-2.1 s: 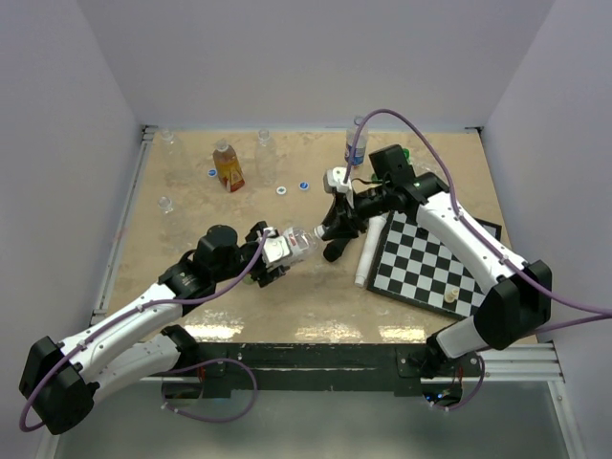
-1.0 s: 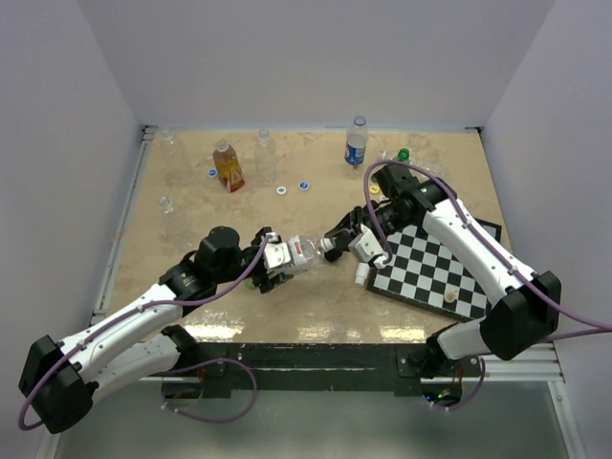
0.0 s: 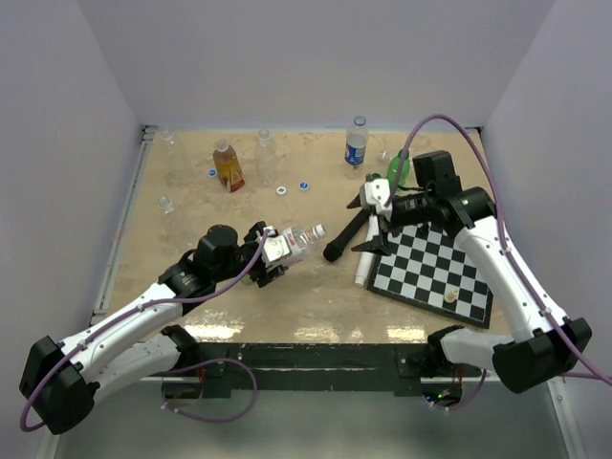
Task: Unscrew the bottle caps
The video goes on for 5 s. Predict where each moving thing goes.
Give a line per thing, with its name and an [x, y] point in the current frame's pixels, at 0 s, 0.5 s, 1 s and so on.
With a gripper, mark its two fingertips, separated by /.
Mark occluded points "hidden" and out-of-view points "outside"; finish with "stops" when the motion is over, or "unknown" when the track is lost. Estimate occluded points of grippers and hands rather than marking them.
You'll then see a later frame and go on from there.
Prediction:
white bottle cap: [319, 230] [319, 230] [319, 230] [319, 231] [320, 232] [328, 236] [336, 238] [333, 242] [325, 257] [316, 267] [307, 266]
robot's right gripper: [352, 248]/[348, 208] [339, 243]/[342, 216] [321, 242]/[326, 228] [319, 237]/[321, 230] [323, 237]/[322, 230] [330, 241]/[325, 232] [338, 241]/[332, 233] [339, 243]/[333, 235] [338, 253]/[332, 244] [347, 261]/[329, 229] [349, 257]/[340, 218]

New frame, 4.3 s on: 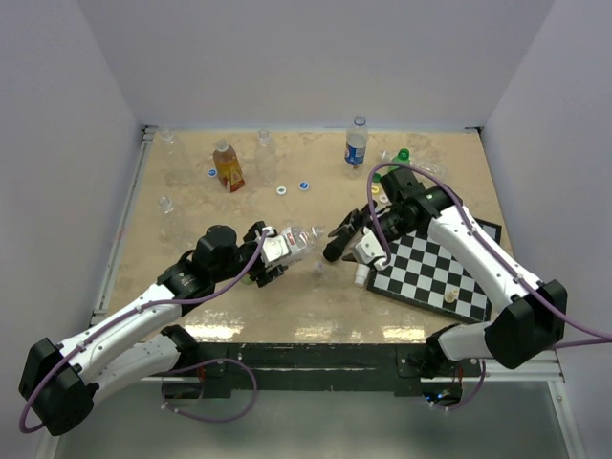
clear plastic bottle with white label: [282, 251] [282, 251] [282, 251] [283, 252] [284, 254] [295, 225] [310, 191] [325, 189] [329, 195] [329, 197] [325, 193]
white bottle cap: [319, 267] [310, 266] [300, 265] stops
robot's left gripper: [276, 240]/[287, 266] [276, 240]/[287, 266] [277, 239]/[288, 265] [281, 240]/[292, 267] [283, 242]/[293, 269] [263, 219]/[285, 251] [239, 207]/[269, 233] stops
robot's right gripper: [343, 258]/[329, 237] [352, 264]/[336, 228] [342, 259]/[335, 222] [324, 252]/[316, 227] [320, 244]/[317, 233] [317, 216]/[315, 205] [329, 181]/[331, 170] [337, 180]/[339, 170] [337, 185]/[339, 176] [336, 185]/[338, 176] [332, 184]/[335, 170]

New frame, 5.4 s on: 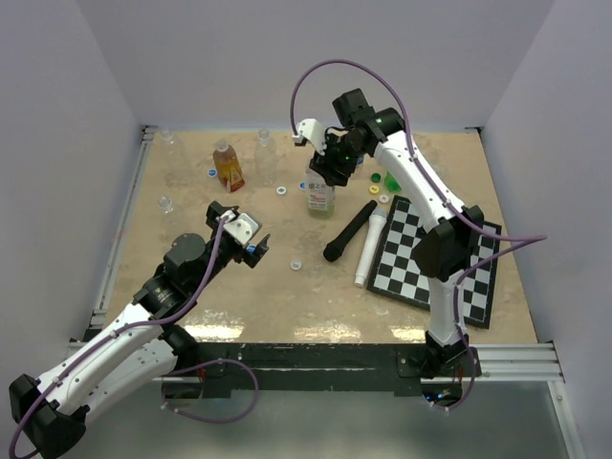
robot's left gripper: [239, 207]/[268, 233] [239, 207]/[268, 233] [238, 209]/[268, 233] [238, 185]/[270, 206] [237, 157]/[271, 181] [233, 149]/[268, 175] [239, 149]/[273, 175] [241, 159]/[274, 184] [240, 166]/[272, 191] stops
robot's right gripper: [329, 184]/[334, 166] [329, 183]/[333, 165] [342, 193]/[347, 173] [397, 200]/[423, 165] [424, 179]/[467, 162] [438, 168]/[484, 157] [449, 160]/[496, 156] [448, 157]/[493, 153] [445, 153]/[490, 149] stops

